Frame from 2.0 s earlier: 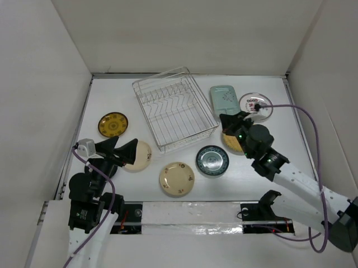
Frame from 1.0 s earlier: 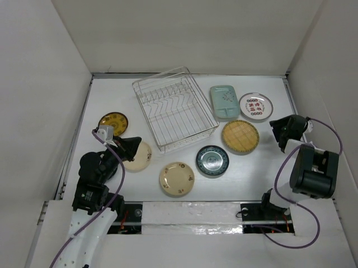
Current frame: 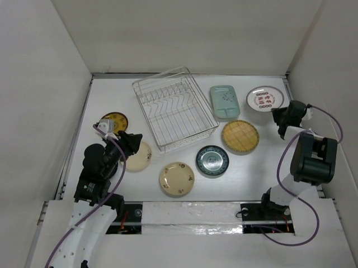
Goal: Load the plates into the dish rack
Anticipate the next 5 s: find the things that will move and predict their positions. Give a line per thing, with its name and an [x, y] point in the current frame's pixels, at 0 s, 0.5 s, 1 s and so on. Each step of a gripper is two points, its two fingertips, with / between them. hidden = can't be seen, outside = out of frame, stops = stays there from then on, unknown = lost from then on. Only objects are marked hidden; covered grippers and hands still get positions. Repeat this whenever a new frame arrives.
white plate with red characters: [265, 99] [218, 49] [196, 75] [193, 81] [191, 86] stops
yellow woven plate: [241, 136] [241, 136] [241, 136] [241, 136] [241, 136] [241, 136] [241, 136] [248, 125] [252, 97] [196, 75] [192, 76]
robot's left gripper: [134, 134]/[141, 134] [135, 132]/[136, 132] stops
robot's right gripper: [273, 109]/[273, 109] [234, 56]/[234, 56] [208, 73]/[208, 73] [201, 82]/[201, 82] [207, 88]/[214, 88] [260, 135]/[265, 142] [255, 144]/[257, 147] [265, 144]/[265, 144] [267, 100]/[267, 100] [207, 67]/[207, 67] [198, 71]/[198, 71]

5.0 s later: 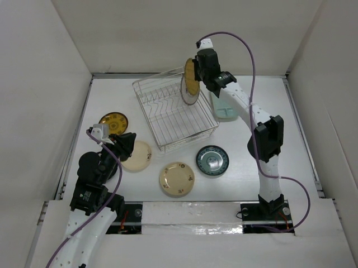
yellow woven plate: [192, 76] [189, 85] [188, 70] [184, 75] [187, 87] stops
blue patterned plate: [212, 160] [212, 160] [212, 160] [212, 160] [212, 160] [212, 160] [212, 160] [210, 160] [211, 137] [192, 96] hidden
robot's right gripper: [198, 71]/[198, 71] [192, 77]/[192, 77] [194, 60]/[194, 60] [188, 71]/[188, 71] [191, 81]/[191, 81] [197, 88]/[208, 86] [220, 137]/[229, 138] [223, 162]/[225, 162] [231, 150]/[231, 150] [207, 90]/[207, 90] [195, 73]/[195, 73]

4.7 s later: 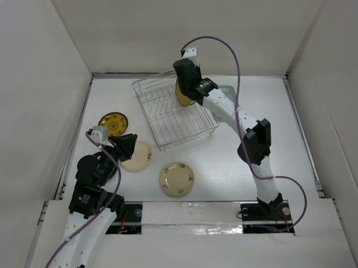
beige plate with small floral motifs: [177, 179] [177, 179] [177, 179] [177, 179] [175, 179] [172, 166] [168, 120] [164, 83] hidden hidden hidden
robot's right gripper: [197, 76]/[197, 76] [190, 80]/[190, 80] [179, 94]/[187, 91] [195, 125]/[198, 124] [190, 175]/[195, 174] [191, 176]/[191, 176] [177, 97]/[177, 97] [183, 83]/[183, 83] [186, 80]/[186, 80] [174, 92]/[180, 91] [229, 64]/[229, 64]

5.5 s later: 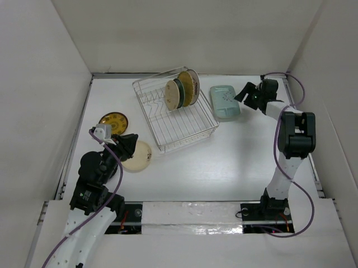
pale green rectangular plate: [225, 102] [225, 102] [228, 103] [220, 40] [169, 65] [167, 91] [168, 92] [168, 92] hidden [169, 88] hidden
robot's right gripper: [234, 98]/[243, 102] [231, 103]/[236, 106] [238, 107]/[238, 107] [233, 45]/[233, 45] [183, 65]/[183, 65] [178, 81]/[178, 81] [179, 84]/[179, 84] [180, 84]/[180, 84] [178, 86]/[178, 86] [177, 88]/[177, 88] [168, 94]/[177, 90]

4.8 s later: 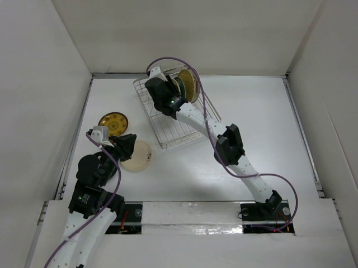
cream plate with a dark patch: [136, 155] [136, 155] [136, 155] [136, 155] [137, 160] [138, 160] [152, 113] hidden [162, 87] [162, 93] [162, 97]
robot's left gripper: [132, 134]/[135, 134] [133, 134]/[134, 134] [129, 134]/[130, 134] [127, 135]/[129, 135] [127, 136]/[129, 136] [127, 135]/[129, 136] [127, 135]/[129, 135] [128, 135]/[130, 135] [128, 135]/[130, 135] [127, 135]/[129, 135] [121, 133]/[123, 133]
robot's right gripper: [170, 89]/[176, 86] [161, 110]/[161, 110] [144, 171]/[151, 167] [143, 164]/[151, 165] [146, 166]/[146, 166] [153, 164]/[153, 164] [171, 94]/[171, 94] [172, 90]/[172, 90] [171, 85]/[171, 85] [166, 95]/[167, 95] [148, 102]/[148, 102]

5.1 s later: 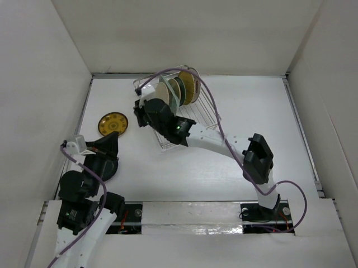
black plate: [102, 166] [102, 166] [98, 166] [103, 170] [122, 108] [158, 71] [169, 72] [159, 76] [159, 89] [157, 97] [157, 99]
robot's left gripper: [115, 131]/[116, 131] [105, 132]/[109, 132] [111, 133]/[115, 132] [109, 136]/[113, 136] [113, 132]/[117, 132] [116, 132]/[121, 133] [116, 133]/[121, 133] [116, 133]/[120, 134] [116, 133]/[120, 134] [120, 131]/[122, 131] [129, 123]/[134, 121]
robot's right gripper: [133, 112]/[133, 112] [115, 164]/[123, 158] [108, 167]/[113, 165] [117, 165]/[117, 165] [139, 100]/[139, 100] [180, 74]/[180, 74] [177, 70]/[177, 70] [163, 77]/[163, 77] [165, 86]/[165, 86] [158, 100]/[164, 98] [159, 84]/[159, 84]

